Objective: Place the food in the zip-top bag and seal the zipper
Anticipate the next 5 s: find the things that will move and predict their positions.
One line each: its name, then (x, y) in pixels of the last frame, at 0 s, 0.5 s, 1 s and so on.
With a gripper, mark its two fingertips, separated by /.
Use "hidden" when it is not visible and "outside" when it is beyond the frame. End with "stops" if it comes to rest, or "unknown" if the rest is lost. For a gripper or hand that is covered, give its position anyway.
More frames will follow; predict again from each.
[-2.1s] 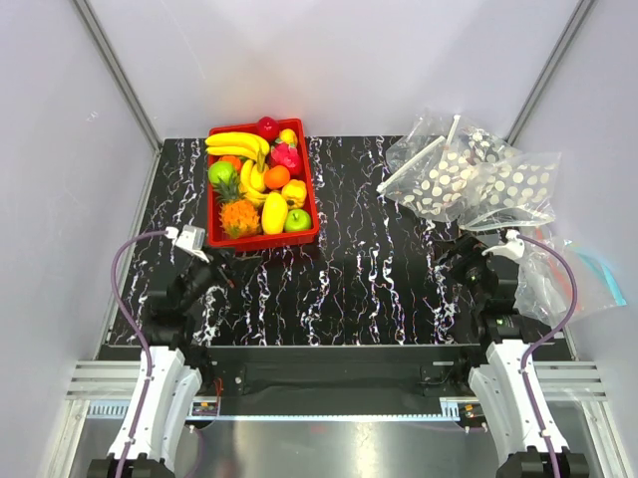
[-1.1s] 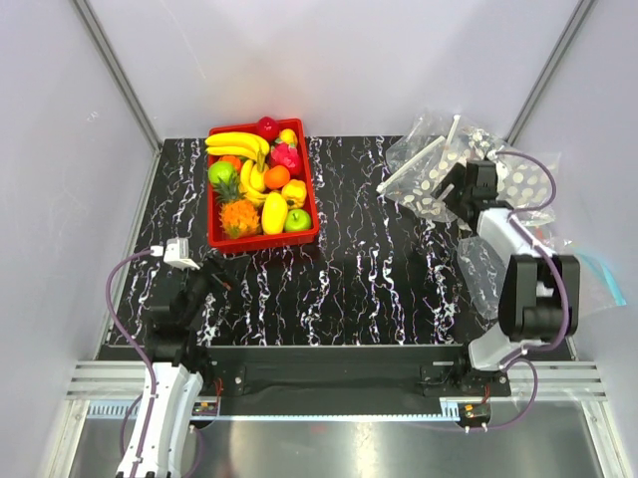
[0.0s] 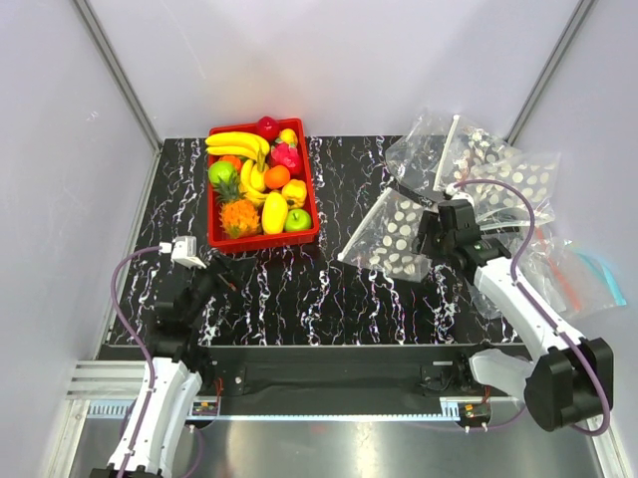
polka-dot zip-top bag: (391, 236) (397, 241) (397, 241) (397, 241) (397, 245) (375, 250) (347, 272) (343, 275) (344, 275) (343, 278) (339, 273)
robot's left gripper: (232, 260)/(255, 258) (238, 263)/(262, 261) (242, 264)/(266, 263) (243, 264)/(267, 263) (245, 265)/(270, 265) (279, 272)/(303, 279) (294, 277)/(315, 284) (306, 272)/(318, 279) (312, 277)/(312, 277) stops
robot's right gripper: (413, 245)/(433, 249) (403, 223)/(422, 227) (369, 202)/(394, 209) (368, 220)/(387, 225) (377, 228)/(377, 228) (347, 243)/(347, 243) (327, 273)/(327, 273) (323, 276)/(323, 276) (334, 274)/(337, 273) (313, 284)/(329, 275) (321, 285)/(332, 280)

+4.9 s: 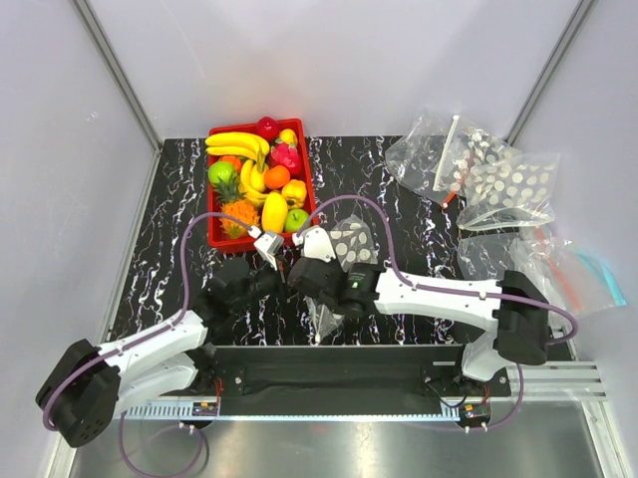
polka-dot zip-top bag: (339, 274) (341, 270) (349, 266) (352, 262) (367, 263) (369, 265) (369, 266) (369, 268) (364, 265) (358, 267) (359, 267)
yellow mango: (274, 213) (274, 213) (274, 213) (274, 213) (274, 213) (274, 213) (274, 213) (274, 213) (285, 217) (318, 247) (337, 261)
robot's left gripper: (314, 277)/(314, 277) (312, 274)/(312, 274) (311, 277)/(311, 277) (310, 275)/(314, 277) (275, 255)/(302, 261) (255, 224)/(289, 222) (261, 215)/(292, 216) (262, 211)/(285, 211) (278, 218)/(297, 219) (316, 243)/(329, 251) (325, 256)/(346, 265)
robot's right gripper: (317, 285)/(330, 279) (345, 271)/(354, 268) (383, 252)/(383, 252) (372, 241)/(372, 241) (371, 248)/(371, 248) (375, 246)/(375, 246) (377, 249)/(377, 249) (375, 252)/(375, 252) (369, 250)/(369, 250) (358, 254)/(358, 254) (358, 252)/(358, 252)

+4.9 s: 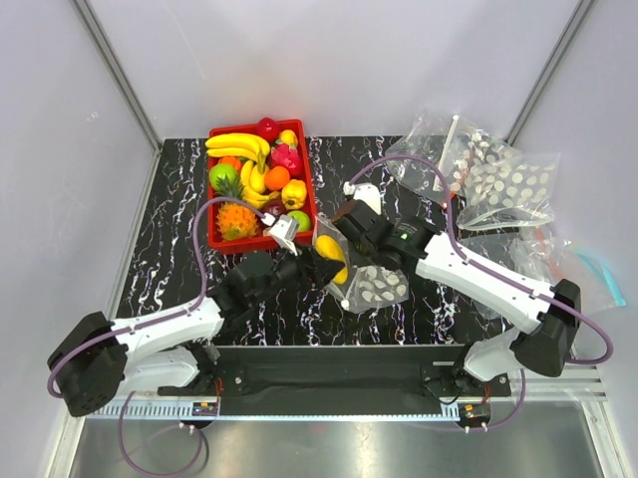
yellow mango: (332, 259) (363, 274) (368, 282) (371, 283) (374, 286) (374, 286) (376, 287) (376, 288) (375, 289) (375, 289) (373, 282)
green apple: (296, 223) (296, 223) (296, 223) (296, 223) (295, 221) (293, 209) (322, 240) (339, 261) (349, 266) (352, 267) (348, 261)
robot's left gripper: (326, 254)/(344, 262) (323, 247)/(349, 256) (255, 213)/(289, 209) (271, 214)/(303, 215) (286, 227)/(309, 227) (279, 212)/(301, 212) (308, 241)/(326, 244) (328, 259)/(345, 265) (323, 260)/(350, 270) (258, 215)/(293, 214) (211, 195)/(244, 185)
robot's right gripper: (358, 253)/(358, 253) (364, 249)/(364, 249) (370, 251)/(370, 251) (372, 252)/(372, 252) (375, 255)/(375, 255) (376, 255)/(376, 255) (373, 255)/(373, 255) (370, 255)/(370, 255) (369, 254)/(369, 254) (370, 253)/(370, 253) (366, 245)/(366, 245)

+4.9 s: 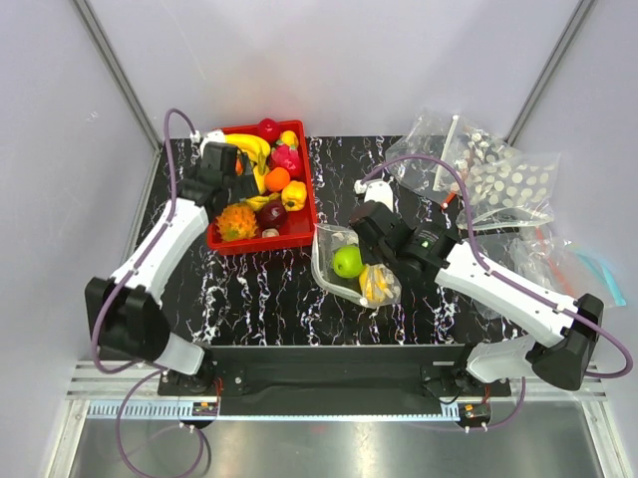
polka-dot zip-top bag: (355, 266) (350, 262) (351, 262) (352, 262) (354, 262) (355, 263) (355, 262) (354, 260) (353, 259) (351, 257) (347, 246)
yellow mango: (374, 283) (369, 279) (371, 278) (372, 278) (374, 279) (375, 280) (375, 279) (375, 277) (373, 275) (372, 274) (365, 267)
green apple: (349, 262) (344, 257) (345, 256) (346, 255) (347, 256) (348, 258) (348, 257) (348, 255) (347, 254) (346, 254) (341, 244)
large yellow banana bunch: (238, 146) (238, 146) (238, 146) (238, 146) (238, 146) (238, 146) (238, 146) (238, 147) (248, 146) (259, 144) (281, 162)
dark red apple: (273, 212) (273, 212) (273, 212) (273, 214) (276, 197) (289, 221) (280, 219) stops
robot's left gripper: (214, 198)/(248, 188) (241, 187)/(274, 189) (262, 195)/(290, 206) (268, 205)/(287, 212) (264, 181)/(286, 186) (272, 200)/(301, 207) (242, 150)/(272, 151) (256, 163)/(275, 163) (256, 154)/(262, 153) (267, 163)/(273, 162) (285, 190)/(287, 191)
robot's right gripper: (367, 246)/(367, 246) (363, 241)/(363, 241) (364, 241)/(364, 241) (367, 240)/(367, 240) (368, 241)/(368, 241) (369, 242)/(369, 242) (369, 240)/(369, 240) (369, 239)/(369, 239) (368, 239)/(368, 239) (365, 237)/(365, 237) (361, 228)/(361, 228)

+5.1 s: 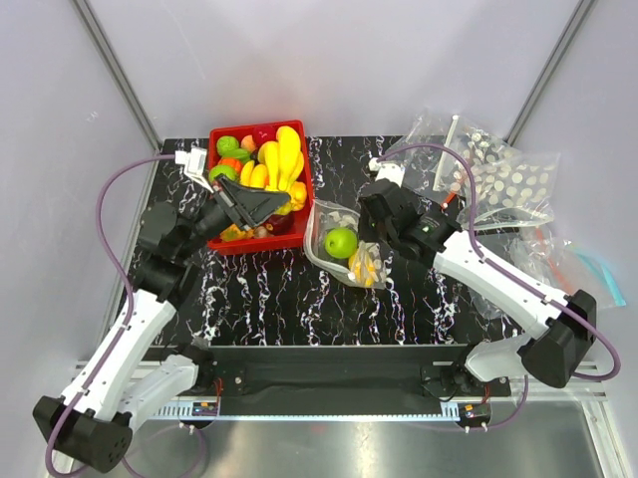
polka-dot zip-top bag: (346, 245) (349, 240) (352, 243) (363, 251) (366, 257) (365, 252) (357, 240) (366, 249) (372, 248) (374, 250) (377, 253)
yellow mango: (364, 266) (363, 263) (364, 265) (374, 278) (375, 282) (376, 274) (367, 267) (383, 274) (385, 274) (387, 274) (391, 275)
green apple: (341, 243) (346, 234) (352, 234) (371, 249) (370, 251) (366, 243) (360, 236) (379, 245) (386, 246) (389, 245) (392, 246)
large yellow banana bunch: (283, 164) (314, 191) (329, 200) (345, 212) (351, 215) (338, 208) (346, 224) (358, 252) (362, 247) (365, 249) (369, 254)
robot's left gripper: (286, 192)/(288, 193) (313, 214)/(312, 213) (319, 222)/(317, 221) (342, 230)/(342, 229) (351, 231)/(351, 230) (332, 231)/(329, 230) (342, 243)/(341, 240) (356, 267)/(356, 263) (360, 261)/(360, 258) (362, 265)/(363, 261) (366, 269)/(366, 266)
robot's right gripper: (361, 225)/(361, 225) (359, 218)/(359, 218) (359, 215)/(359, 215) (366, 214)/(366, 214) (371, 216)/(371, 216) (375, 226)/(375, 226) (374, 219)/(374, 219) (379, 226)/(379, 226) (382, 211)/(400, 214) (348, 202)/(376, 194) (351, 217)/(373, 208)

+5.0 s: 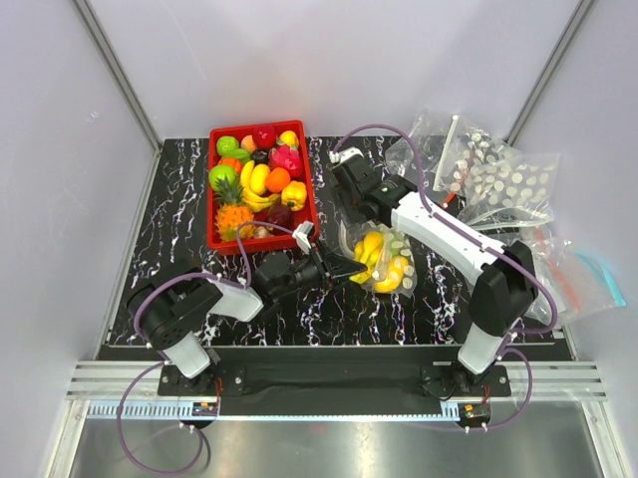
polka-dot zip-top bag: (377, 253) (378, 253) (378, 253) (373, 251) (371, 250) (373, 249) (378, 248) (380, 250) (380, 250) (377, 253) (360, 249)
yellow mango: (391, 275) (392, 275) (389, 275) (377, 276) (371, 276) (373, 275) (378, 273) (379, 274) (379, 274) (378, 278) (352, 279)
green apple: (392, 246) (393, 246) (393, 247) (395, 254) (396, 257) (398, 258) (403, 260) (403, 259) (403, 259) (402, 259) (378, 256)
large yellow banana bunch: (369, 254) (370, 253) (369, 252) (363, 247) (361, 245) (363, 245) (370, 245) (372, 246) (372, 246) (368, 250) (356, 244)
robot's left gripper: (366, 269)/(366, 266) (367, 268)/(367, 265) (363, 264)/(365, 261) (355, 234)/(363, 226) (329, 244)/(353, 236) (310, 253)/(338, 257) (330, 257)/(340, 260) (325, 237)/(341, 242) (328, 246)/(351, 252) (343, 258)/(343, 258) (338, 246)/(338, 246)
robot's right gripper: (351, 217)/(373, 208) (362, 212)/(385, 201) (369, 208)/(369, 208) (382, 211)/(382, 211) (386, 217)/(386, 217) (389, 217)/(389, 217) (391, 217)/(391, 217) (395, 217)/(395, 217) stops

